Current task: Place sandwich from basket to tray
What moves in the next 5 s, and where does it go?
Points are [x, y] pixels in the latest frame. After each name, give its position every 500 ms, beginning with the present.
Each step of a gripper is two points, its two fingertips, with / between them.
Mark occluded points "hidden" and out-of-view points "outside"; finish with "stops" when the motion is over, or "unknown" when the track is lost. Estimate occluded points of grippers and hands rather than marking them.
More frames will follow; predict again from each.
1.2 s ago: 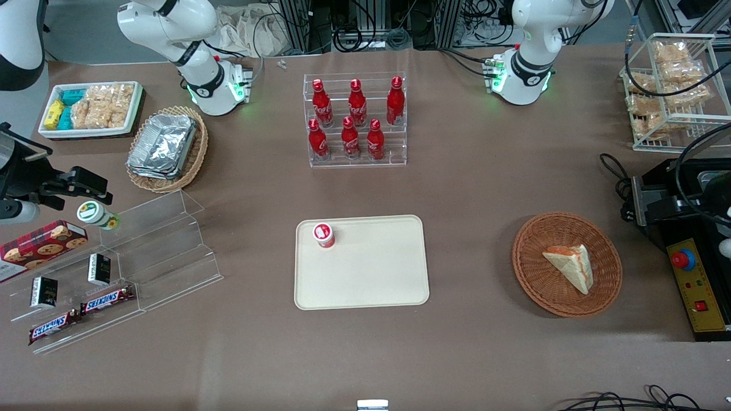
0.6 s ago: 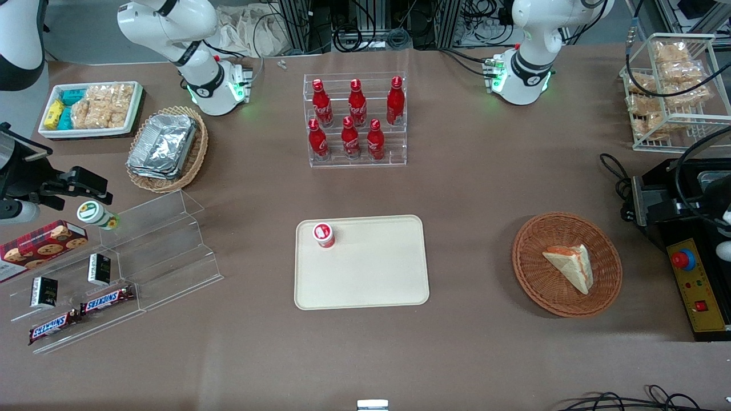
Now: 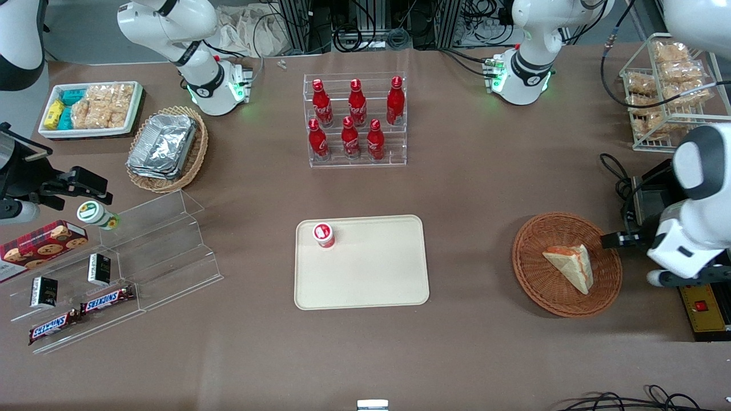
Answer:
triangular sandwich: [571, 266] [571, 266] [571, 266] [571, 266] [571, 266] [579, 255] [552, 245] [493, 238] [439, 244] [413, 254] [409, 256]
gripper: [605, 246]/[644, 241] [585, 257]/[619, 247] [566, 267]/[595, 251] [560, 268]/[586, 252] [564, 265]/[576, 257] [581, 254]/[587, 250] [551, 234]/[557, 232] [491, 220]/[497, 219] [427, 228]/[433, 227] [408, 244]/[413, 244] [400, 243]/[425, 241]

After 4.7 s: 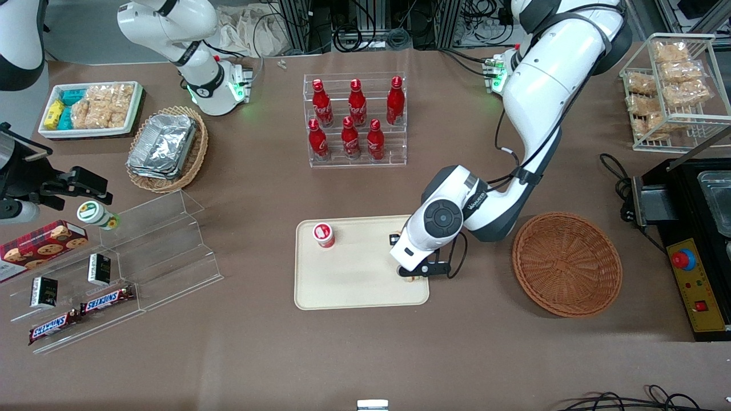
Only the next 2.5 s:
gripper: [404, 245]/[416, 244] [413, 242]/[445, 237] [504, 223]/[543, 218] [588, 215]/[627, 206] [600, 215]/[641, 206] [622, 214]/[666, 208]

